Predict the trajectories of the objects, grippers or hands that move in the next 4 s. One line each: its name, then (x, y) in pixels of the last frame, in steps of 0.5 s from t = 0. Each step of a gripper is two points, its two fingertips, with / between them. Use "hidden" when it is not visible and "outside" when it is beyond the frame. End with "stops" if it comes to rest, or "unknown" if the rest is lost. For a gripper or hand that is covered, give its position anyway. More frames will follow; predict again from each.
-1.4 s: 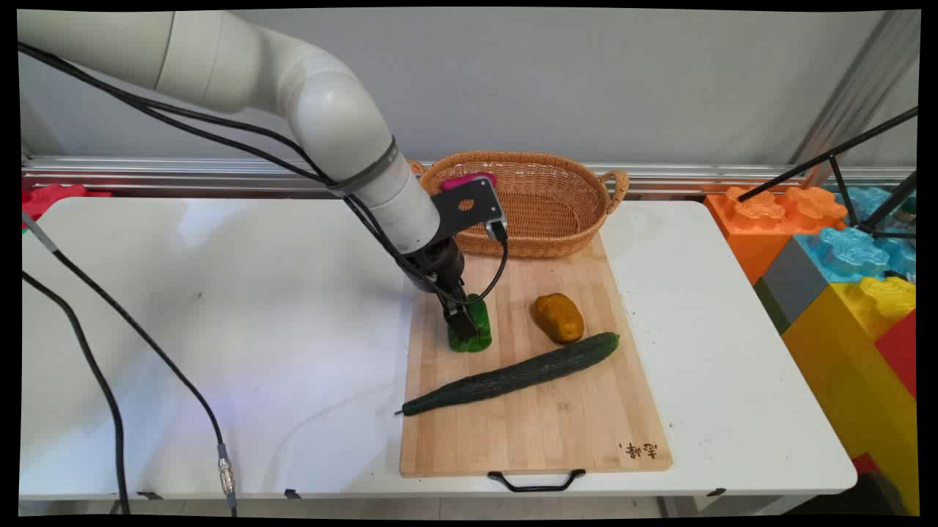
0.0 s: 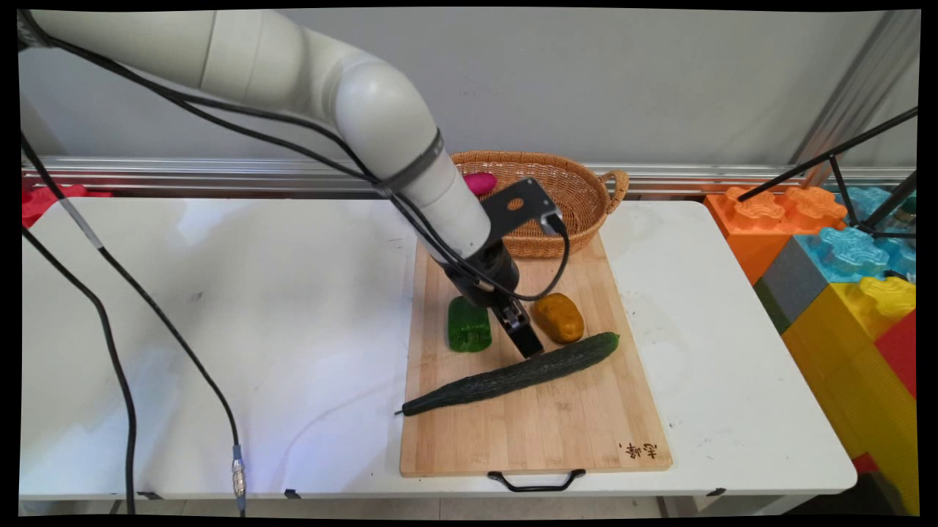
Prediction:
long dark green cucumber: (511, 376) (511, 376) (512, 377) (522, 376) (558, 350) (595, 249) (584, 178) (559, 169) (532, 170)
black robot gripper: (533, 356)/(514, 324) (539, 378)/(520, 345) (542, 389)/(525, 358) (549, 383)/(537, 359) (587, 356)/(574, 334) (613, 256)/(601, 236) (595, 186)/(584, 167) (570, 178)/(561, 159) (545, 179)/(536, 160)

